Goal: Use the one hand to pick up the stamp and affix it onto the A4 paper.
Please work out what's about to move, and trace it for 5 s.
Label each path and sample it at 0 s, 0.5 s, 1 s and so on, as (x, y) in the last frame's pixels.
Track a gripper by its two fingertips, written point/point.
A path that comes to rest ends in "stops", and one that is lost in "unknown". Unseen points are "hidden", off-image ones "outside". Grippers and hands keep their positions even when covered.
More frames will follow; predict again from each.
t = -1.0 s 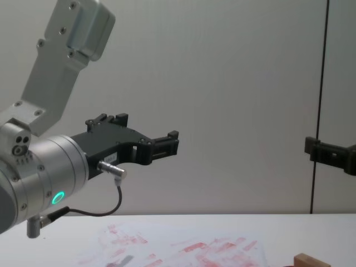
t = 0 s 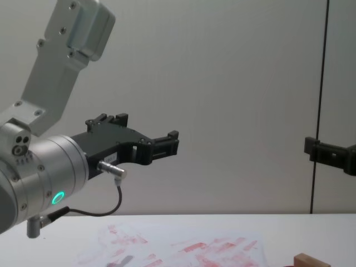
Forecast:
wooden stamp: (310, 265) (310, 265) (310, 265) (310, 265) (310, 265) (310, 265) (310, 265) (310, 265) (290, 260) (259, 253) (227, 245)
right gripper: (309, 145)/(355, 135) (309, 150)/(355, 140) (310, 178)/(355, 164) (309, 209)/(355, 193) (305, 247)/(351, 229) (294, 262)/(337, 243) (293, 265)/(326, 253) (296, 266)/(317, 260) (280, 262)/(296, 257) (249, 254)/(264, 248) (218, 246)/(233, 239)

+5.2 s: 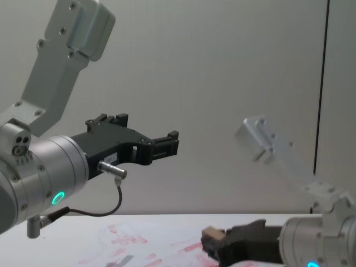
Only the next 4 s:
wooden stamp: (214, 243) (211, 256) (210, 263) (238, 249) (272, 232) (298, 232) (306, 252) (305, 263) (305, 264)
right gripper: (205, 243)/(221, 235) (202, 258)/(218, 251) (201, 266)/(217, 260) (229, 251)/(246, 245) (262, 233)/(280, 227) (288, 232)/(306, 226) (295, 254)/(313, 248) (293, 265)/(314, 258) (291, 266)/(317, 259)

